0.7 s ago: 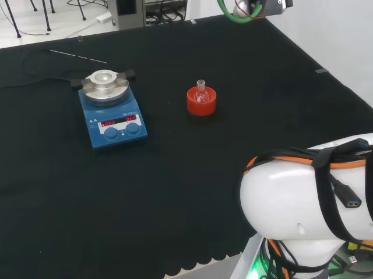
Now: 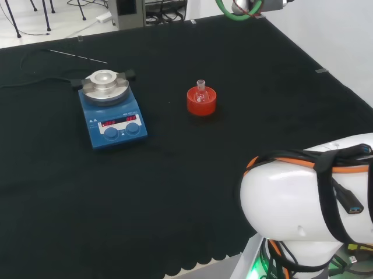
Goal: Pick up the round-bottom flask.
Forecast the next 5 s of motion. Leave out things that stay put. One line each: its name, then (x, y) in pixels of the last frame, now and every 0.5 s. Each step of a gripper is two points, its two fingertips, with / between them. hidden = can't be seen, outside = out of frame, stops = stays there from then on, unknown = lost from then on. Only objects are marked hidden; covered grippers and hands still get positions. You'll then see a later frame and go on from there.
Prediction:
robot gripper with white fingers: outside outside outside (194, 23)/(205, 1) (195, 43)/(206, 21) (196, 62)/(206, 41) (200, 72)/(210, 53) (204, 77)/(212, 59) (205, 82)/(212, 64) (204, 84)/(210, 67) (203, 85)/(208, 69)

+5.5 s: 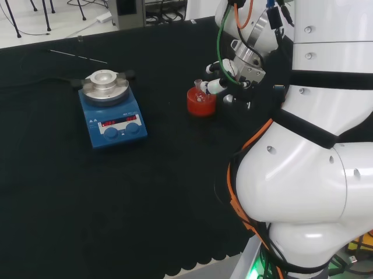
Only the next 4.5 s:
small glass round-bottom flask: (200, 93) (200, 93) (200, 93) (200, 93) (200, 93) (200, 93) (200, 93) (199, 92) (200, 86) (201, 80)
robot gripper with white fingers: (202, 87)/(208, 70) (200, 88)/(206, 71) (197, 90)/(202, 74) (195, 88)/(199, 78) (194, 88)/(198, 80) (193, 88)/(197, 81) (192, 89)/(196, 82) (192, 90)/(194, 83) (193, 83)/(195, 76) (194, 77)/(196, 70)

